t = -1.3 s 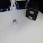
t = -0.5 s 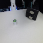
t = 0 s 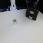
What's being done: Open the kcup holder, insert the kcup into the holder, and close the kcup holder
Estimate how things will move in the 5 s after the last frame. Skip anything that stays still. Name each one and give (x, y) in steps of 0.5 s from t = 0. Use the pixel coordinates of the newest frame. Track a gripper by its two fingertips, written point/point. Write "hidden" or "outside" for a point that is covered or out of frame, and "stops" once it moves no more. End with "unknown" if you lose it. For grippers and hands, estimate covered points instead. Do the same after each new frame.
black k-cup drawer with grey handle: (32, 12) (32, 12) (32, 12) (32, 12) (32, 12) (32, 12) (32, 12) (32, 13) (32, 14) (32, 15) (31, 16)
robot gripper with teal fingers: (28, 6)/(34, 7) (29, 8)/(35, 9) (29, 9)/(35, 11) (30, 11)/(35, 13) (29, 12)/(34, 15) (29, 13)/(34, 15) (30, 13)/(34, 15) (29, 14)/(33, 16) (28, 16)/(33, 18) (28, 18)/(32, 21) (27, 20)/(32, 23)

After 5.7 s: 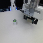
robot gripper with teal fingers: (26, 20)/(32, 23) (26, 19)/(32, 23) (24, 16)/(28, 21) (21, 15)/(24, 21) (19, 16)/(20, 23) (16, 18)/(17, 25) (15, 19)/(15, 26) (15, 19)/(15, 26) (15, 19)/(16, 25) (15, 19)/(16, 25) (15, 20)/(16, 26)

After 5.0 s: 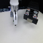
white k-cup with green lid: (15, 22) (15, 22) (15, 22) (17, 18) (20, 13) (23, 10) (26, 9) (27, 10) (28, 9) (29, 10) (29, 10)
robot gripper with teal fingers: (15, 20)/(16, 26) (15, 21)/(15, 26) (15, 21)/(15, 25) (16, 18)/(17, 21) (19, 12)/(21, 15) (23, 9)/(25, 12) (25, 8)/(27, 11) (26, 9)/(29, 11) (27, 8)/(30, 10) (28, 9)/(31, 11) (28, 9)/(31, 11)

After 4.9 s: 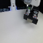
white k-cup with green lid: (29, 10) (30, 10) (30, 10) (30, 10) (31, 10) (31, 11) (31, 11) (31, 11) (32, 11) (32, 12) (31, 13)
robot gripper with teal fingers: (28, 9)/(31, 11) (28, 9)/(32, 11) (28, 10)/(32, 11) (29, 9)/(32, 11) (29, 10)/(33, 11) (30, 10)/(33, 11) (30, 10)/(33, 12) (30, 10)/(33, 12) (30, 10)/(34, 11) (30, 11)/(34, 13) (29, 12)/(34, 14)

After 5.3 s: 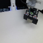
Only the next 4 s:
black k-cup drawer with grey handle: (31, 16) (31, 16) (31, 16) (31, 16) (31, 16) (31, 16) (31, 15) (32, 14) (32, 13)
robot gripper with teal fingers: (29, 12)/(34, 15) (28, 13)/(33, 16) (26, 14)/(33, 17) (25, 15)/(32, 18) (26, 17)/(33, 19) (26, 19)/(33, 20) (27, 22)/(33, 22) (29, 20)/(35, 20) (30, 17)/(35, 17)

